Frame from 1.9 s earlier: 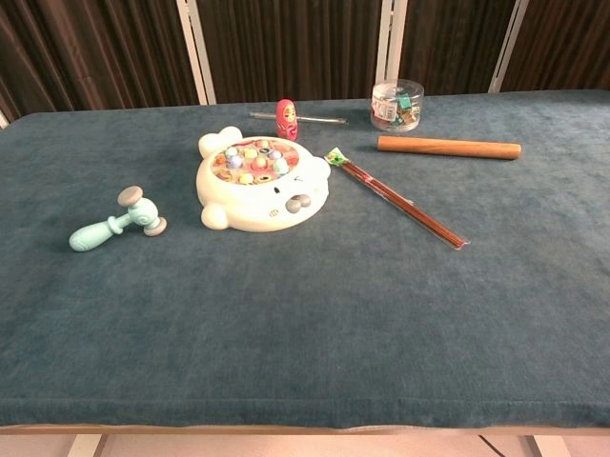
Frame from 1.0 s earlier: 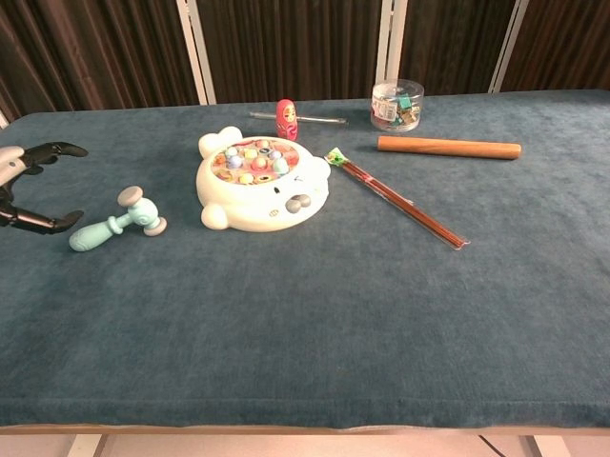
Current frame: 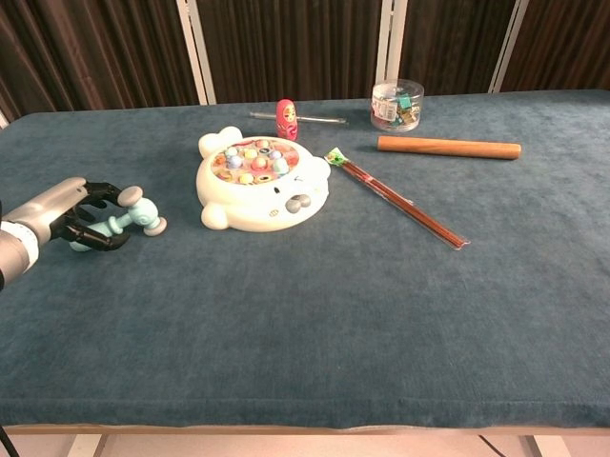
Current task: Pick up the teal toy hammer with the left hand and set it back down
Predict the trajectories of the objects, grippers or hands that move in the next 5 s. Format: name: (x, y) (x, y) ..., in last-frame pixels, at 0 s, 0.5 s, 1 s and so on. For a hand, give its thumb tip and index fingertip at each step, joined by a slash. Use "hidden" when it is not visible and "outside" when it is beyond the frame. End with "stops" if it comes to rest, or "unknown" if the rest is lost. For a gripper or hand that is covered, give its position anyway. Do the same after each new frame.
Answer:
teal toy hammer: (122, 221) (122, 221) (122, 220) (122, 215) (114, 194) (109, 164) (124, 133) (159, 124) (194, 127) (210, 139) (221, 126)
left robot hand: (129, 235)/(126, 204) (129, 233)/(127, 208) (127, 230)/(127, 212) (122, 224)/(124, 208) (113, 204)/(115, 188) (109, 173)/(116, 165) (125, 145)/(135, 138) (159, 136)/(163, 124) (194, 137)/(194, 123) (207, 148)/(207, 134) (224, 136)/(220, 123)

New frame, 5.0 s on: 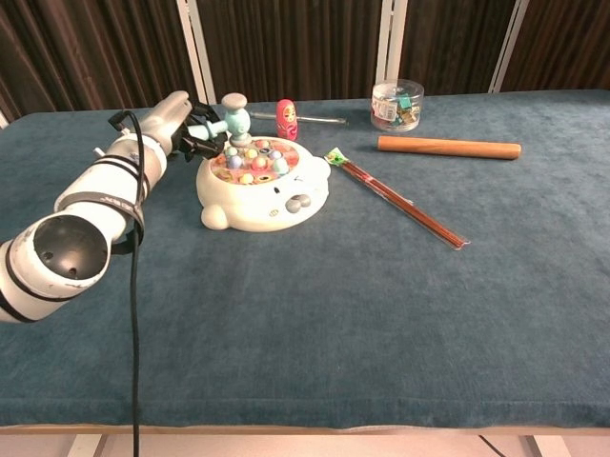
teal toy hammer: (221, 126) (243, 135) (242, 145) (242, 126) (144, 206) (139, 226) (134, 222) (140, 226) (140, 229) (136, 228) (133, 228)
left robot hand: (224, 136)/(220, 123) (245, 147)/(241, 132) (242, 156)/(238, 141) (247, 139)/(242, 124) (147, 217)/(151, 208) (140, 238)/(145, 229) (132, 238)/(139, 228) (138, 240)/(147, 234) (140, 243)/(146, 235) (141, 244)/(141, 231) (140, 244)/(136, 227)

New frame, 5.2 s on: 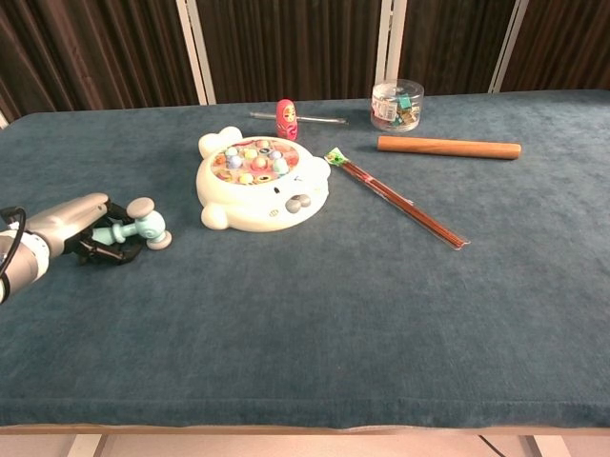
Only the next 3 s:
left robot hand: (139, 245)/(134, 226) (133, 244)/(129, 222) (129, 244)/(130, 208) (124, 242)/(132, 191) (116, 241)/(127, 184) (102, 243)/(120, 179) outside

